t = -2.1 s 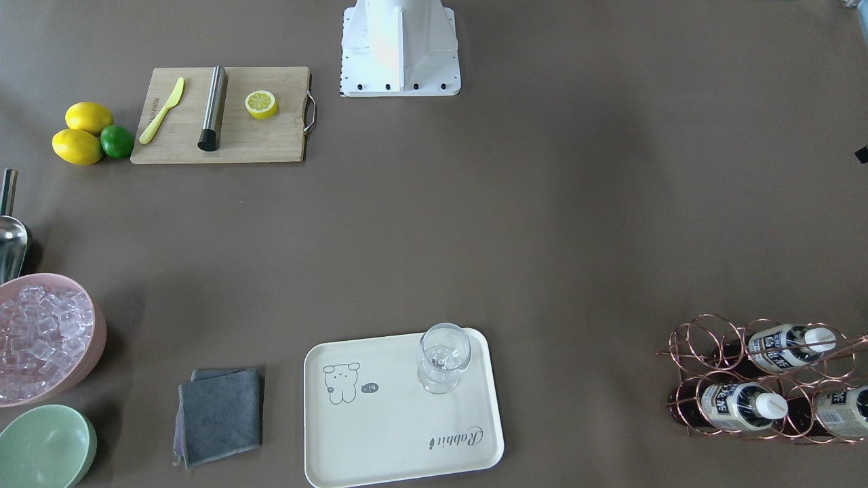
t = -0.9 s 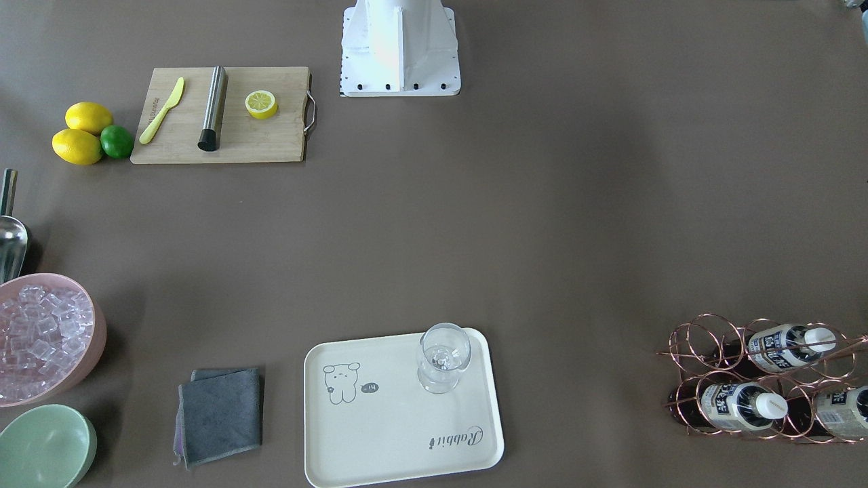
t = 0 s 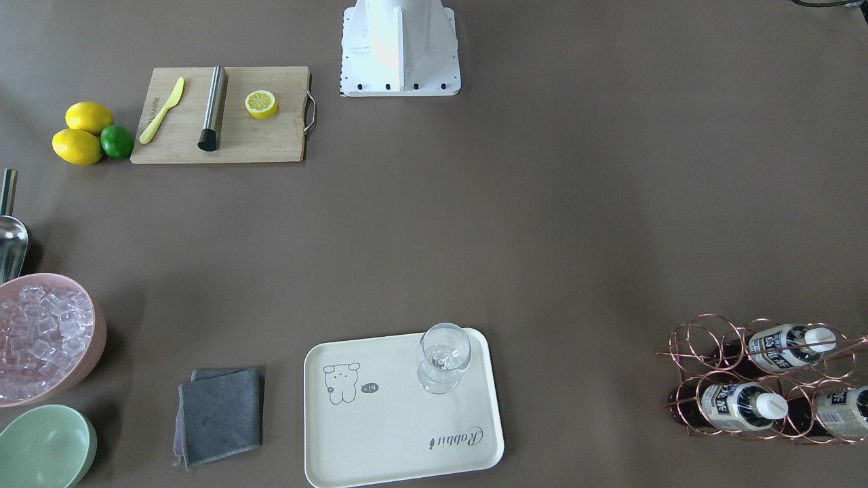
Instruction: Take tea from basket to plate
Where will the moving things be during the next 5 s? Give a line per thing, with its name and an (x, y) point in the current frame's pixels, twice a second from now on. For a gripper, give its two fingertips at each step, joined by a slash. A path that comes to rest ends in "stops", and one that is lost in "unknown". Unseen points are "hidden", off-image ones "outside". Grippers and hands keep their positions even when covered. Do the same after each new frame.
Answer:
copper wire basket: (776, 378) (776, 378) (776, 378) (776, 378) (776, 378) (776, 377) (775, 370) (766, 347) (666, 270) (565, 193) (489, 146)
tea bottle with white cap: (727, 405) (727, 405) (727, 405) (727, 405) (727, 405) (727, 404) (725, 396) (715, 373) (614, 298) (513, 223) (436, 176)
tea bottle with white cap: (774, 350) (774, 350) (774, 350) (774, 350) (774, 349) (774, 349) (774, 341) (765, 318) (665, 242) (566, 167) (490, 123)
tea bottle with white cap: (841, 412) (841, 412) (841, 412) (841, 412) (841, 412) (841, 411) (841, 403) (834, 378) (730, 299) (626, 220) (546, 171)
robot's left gripper: outside outside outside outside outside outside outside outside (809, 148)/(817, 164) (629, 74)/(635, 89) (523, 59)/(526, 72)
robot's right gripper: outside outside (51, 258)/outside (154, 249)/(110, 291) (173, 245)/(129, 288) (177, 251)/(131, 292) (184, 250)/(139, 291) (188, 248)/(143, 289) (189, 246)/(145, 288) (190, 242)/(146, 284) (186, 234)/(144, 275)

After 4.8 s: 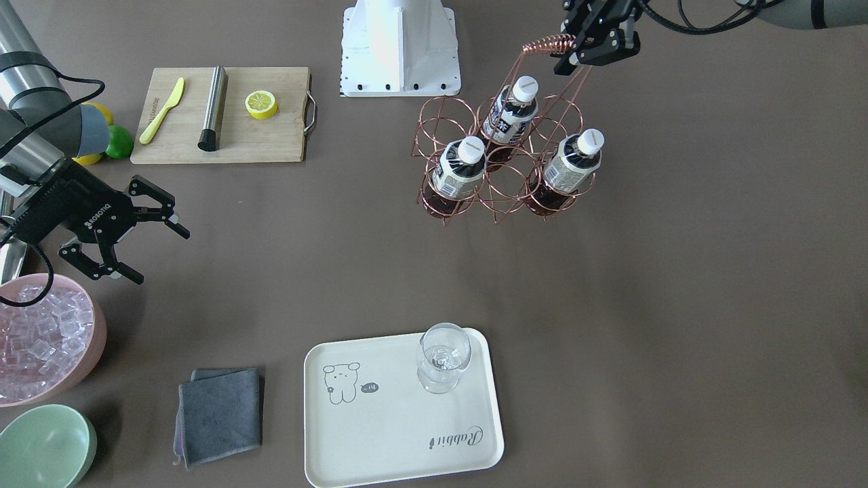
copper wire basket: (505, 146) (465, 146) (433, 143) (432, 149) (435, 156) stops
tea bottle with white cap: (453, 178) (410, 173) (380, 166) (379, 171) (383, 178) stops
tea bottle with white cap: (506, 122) (465, 125) (434, 120) (433, 126) (436, 133) stops
tea bottle with white cap: (564, 172) (520, 170) (482, 166) (480, 172) (483, 180) stops
robot's left gripper: (558, 59)/(562, 74) (481, 57)/(482, 70) (442, 74)/(443, 86) (431, 82)/(431, 94) (436, 95)/(437, 107) (438, 97)/(439, 109) (453, 93)/(454, 105) stops
robot's right gripper: (188, 239)/(145, 280) (185, 231)/(143, 273) (188, 215)/(147, 259) (219, 178)/(182, 227) (298, 135)/(267, 185) (329, 108)/(298, 159) (359, 100)/(328, 149) (365, 118)/(337, 157) (387, 128)/(359, 164) (401, 129)/(372, 163) (403, 138)/(374, 171)

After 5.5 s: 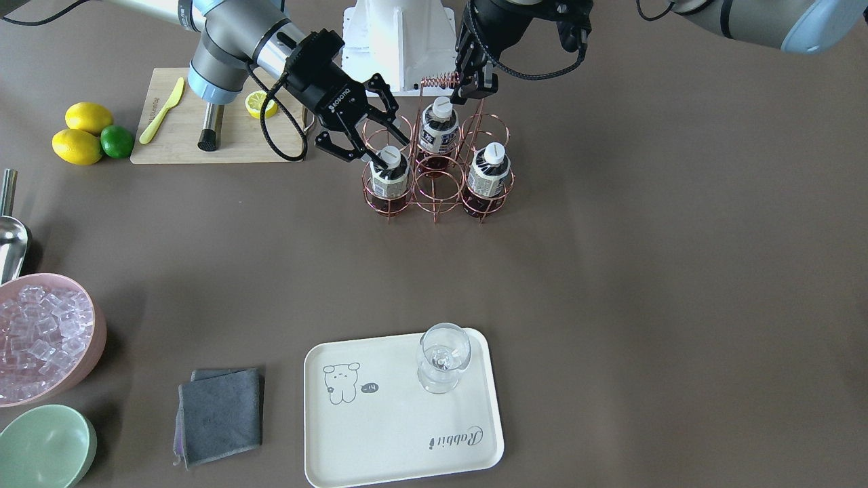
copper wire basket: (437, 159) (436, 159) (437, 158) (454, 170) (503, 208) (584, 253) (701, 308) (782, 343) (791, 346) (796, 369) (800, 389)
tea bottle with white cap: (388, 179) (385, 174) (363, 177) (330, 205) (296, 274) (290, 333) (317, 381) (340, 407) (352, 392) (360, 389) (365, 387)
tea bottle with white cap: (438, 131) (435, 134) (437, 133) (455, 144) (503, 180) (584, 223) (702, 275) (788, 310) (804, 317) (806, 336) (808, 352)
tea bottle with white cap: (488, 178) (488, 177) (488, 177) (507, 190) (564, 227) (651, 273) (773, 331) (854, 372) (856, 384) (862, 407) (867, 427)
robot's left gripper: (454, 95)/(455, 106) (454, 95)/(456, 107) (455, 96)/(456, 108) (456, 98)/(458, 110) (506, 115)/(509, 128) (669, 153)/(676, 167) (841, 219)/(850, 236) outside outside outside outside
robot's right gripper: (408, 143)/(386, 169) (406, 144)/(393, 159) (375, 133)/(359, 151) (324, 152)/(304, 172) (281, 228)/(257, 245) (263, 346)/(235, 361) (283, 427)/(254, 439) (348, 406)/(322, 416) (352, 393)/(327, 403) (346, 390)/(321, 400) (356, 368)/(295, 393)

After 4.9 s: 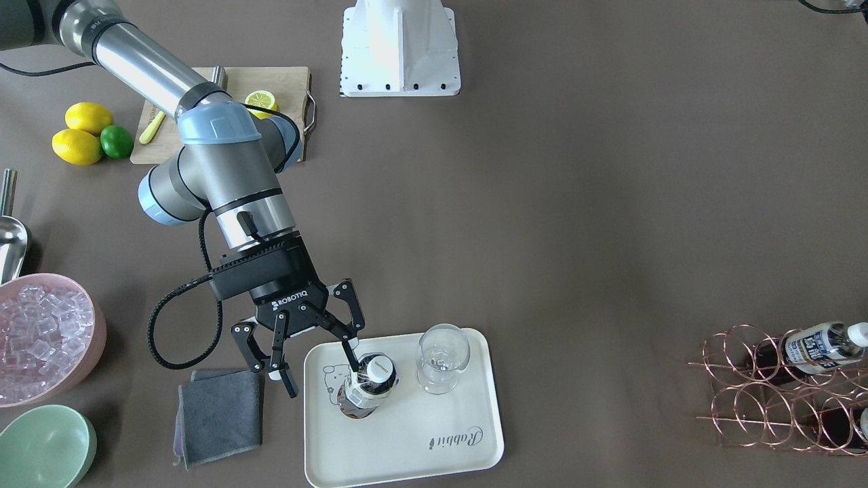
tea bottle with white cap: (366, 386) (360, 388) (354, 389) stops
robot's right gripper: (354, 372)/(300, 394) (357, 359)/(288, 388) (352, 354)/(283, 384) (282, 352)/(213, 386) (141, 317)/(85, 348) (37, 277)/outside outside outside outside outside outside

